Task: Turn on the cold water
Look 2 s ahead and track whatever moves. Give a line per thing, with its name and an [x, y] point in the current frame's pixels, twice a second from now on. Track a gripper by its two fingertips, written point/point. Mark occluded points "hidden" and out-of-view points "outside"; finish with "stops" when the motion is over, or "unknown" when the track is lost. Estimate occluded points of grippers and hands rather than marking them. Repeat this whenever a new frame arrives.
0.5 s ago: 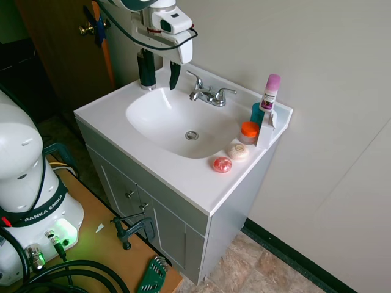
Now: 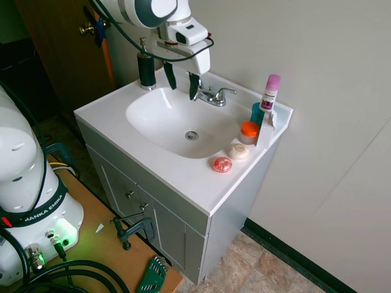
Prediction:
robot gripper: [173, 89]/[192, 100] [217, 87]/[233, 95] [233, 86]/[248, 92] [220, 97]/[235, 105] [197, 98]/[210, 109]

